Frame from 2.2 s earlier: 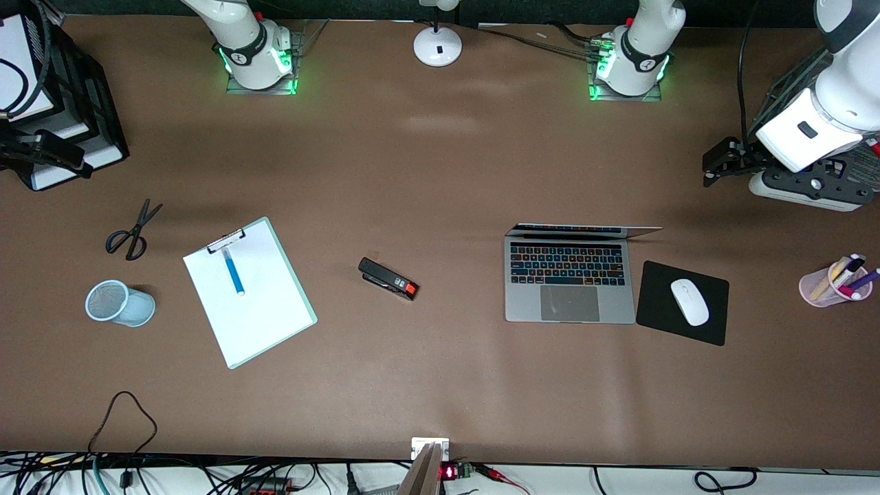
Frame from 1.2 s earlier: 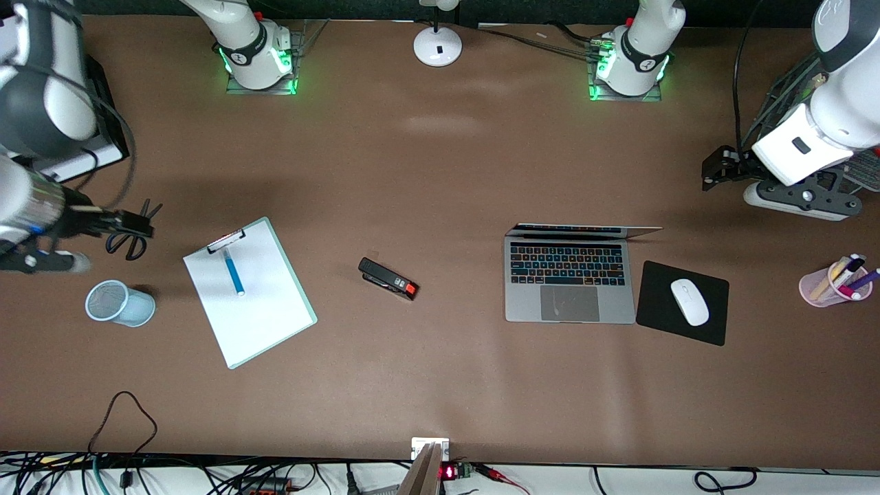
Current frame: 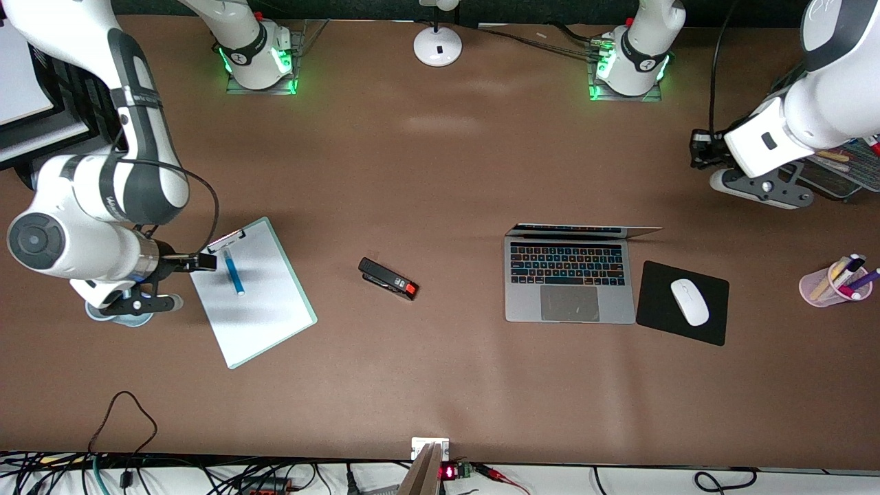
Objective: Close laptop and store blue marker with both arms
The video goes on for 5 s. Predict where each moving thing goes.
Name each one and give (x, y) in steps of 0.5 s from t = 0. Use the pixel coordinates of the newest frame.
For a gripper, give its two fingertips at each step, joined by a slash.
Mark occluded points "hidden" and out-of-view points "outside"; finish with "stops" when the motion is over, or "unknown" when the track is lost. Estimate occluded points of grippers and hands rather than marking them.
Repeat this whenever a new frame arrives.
robot's left gripper: (691, 163)/(697, 165) (667, 163)/(672, 164) (627, 184)/(631, 185) (606, 204)/(610, 205) (596, 224)/(599, 225) (591, 252)/(593, 253) (587, 278)/(587, 278) (577, 296)/(578, 296) (572, 298)/(572, 298) stops
robot's right gripper: (170, 270)/(212, 267) (186, 288)/(225, 280) (199, 297)/(236, 285) (214, 294)/(245, 283) (222, 293)/(244, 284) (227, 292)/(245, 285) (231, 291)/(244, 285) (236, 291)/(247, 287) (238, 290)/(244, 288) (229, 305)/(235, 302) (189, 314)/(196, 310)

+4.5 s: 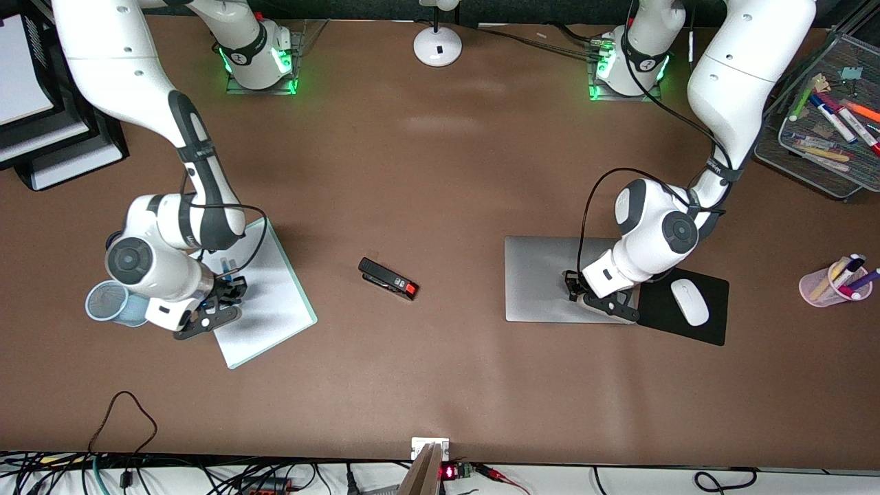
blue marker: (228, 279) hidden (144, 305) (126, 302) (115, 295) (106, 296) (102, 301) (102, 302) (110, 302) (112, 303) (118, 304)
robot's left gripper: (569, 298)/(570, 298) (570, 300)/(571, 300) (584, 285)/(586, 286) (618, 247)/(637, 254) (662, 218)/(709, 235) (714, 189)/(768, 201) (715, 176)/(768, 188) stops
robot's right gripper: (230, 304)/(237, 301) (193, 314)/(200, 309) (160, 316)/(167, 311) (138, 315)/(144, 308) (126, 303)/(131, 295) (105, 298)/(109, 291) (99, 307)/(103, 300) (100, 307)/(105, 299) (113, 309)/(117, 302) stops

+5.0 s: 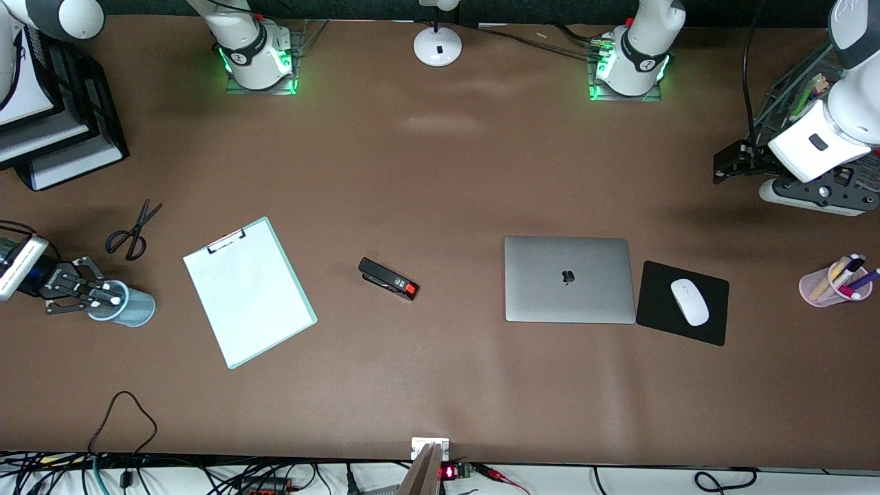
robot's right gripper: (120, 305)/(124, 299) (115, 310)/(124, 295) (75, 322)/(98, 281) (53, 309)/(72, 263) (61, 300)/(80, 251) (119, 287)/(144, 240) (136, 254)/(173, 223) (126, 236)/(173, 226) (55, 217)/(107, 219) (30, 208)/(84, 210) (35, 198)/(87, 203)

